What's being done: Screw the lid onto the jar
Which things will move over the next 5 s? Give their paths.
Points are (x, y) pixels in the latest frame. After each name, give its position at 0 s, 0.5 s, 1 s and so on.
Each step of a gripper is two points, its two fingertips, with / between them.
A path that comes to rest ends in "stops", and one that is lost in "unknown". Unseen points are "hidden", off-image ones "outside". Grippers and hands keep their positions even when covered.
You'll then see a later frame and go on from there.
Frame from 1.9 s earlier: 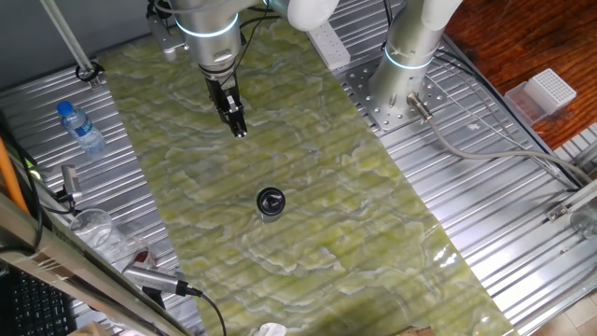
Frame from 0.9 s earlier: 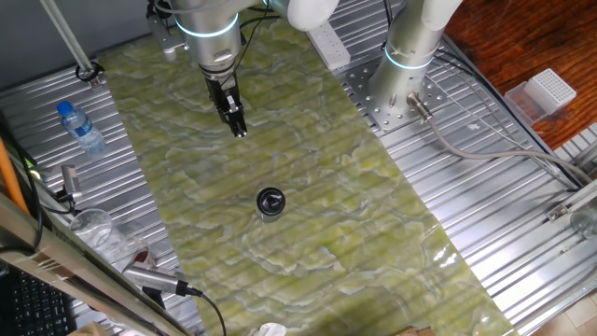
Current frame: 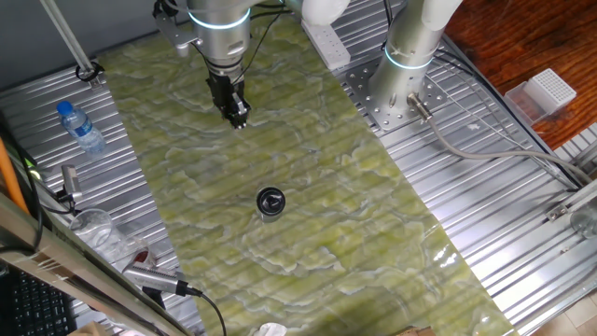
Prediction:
gripper: (237, 131)/(224, 113) (231, 125)/(229, 123) (233, 126)/(232, 126) (237, 138)/(233, 134) (243, 158)/(225, 137) (257, 175)/(232, 144) (264, 182)/(239, 149) (267, 183)/(241, 150) (266, 183)/(242, 152) (268, 181)/(239, 155) (276, 182)/(240, 155)

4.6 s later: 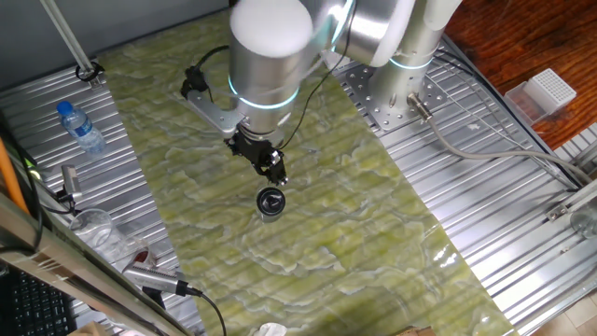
gripper: (270, 181)/(237, 154) (280, 184)/(244, 158) (286, 190)/(255, 158) (288, 202)/(260, 168) (289, 207)/(263, 172) (291, 215)/(266, 179) (291, 217)/(266, 181) (290, 219)/(266, 184) (286, 216)/(267, 188) (282, 207)/(268, 187) (278, 200)/(268, 186)

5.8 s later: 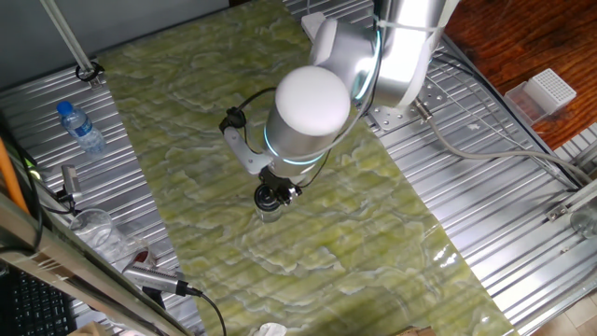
gripper: (276, 195)/(266, 181) (275, 194)/(265, 180) (275, 202)/(260, 181) (278, 208)/(258, 181) (276, 210)/(256, 183) (275, 212)/(255, 186) (276, 212)/(255, 186) (275, 211)/(254, 185) stops

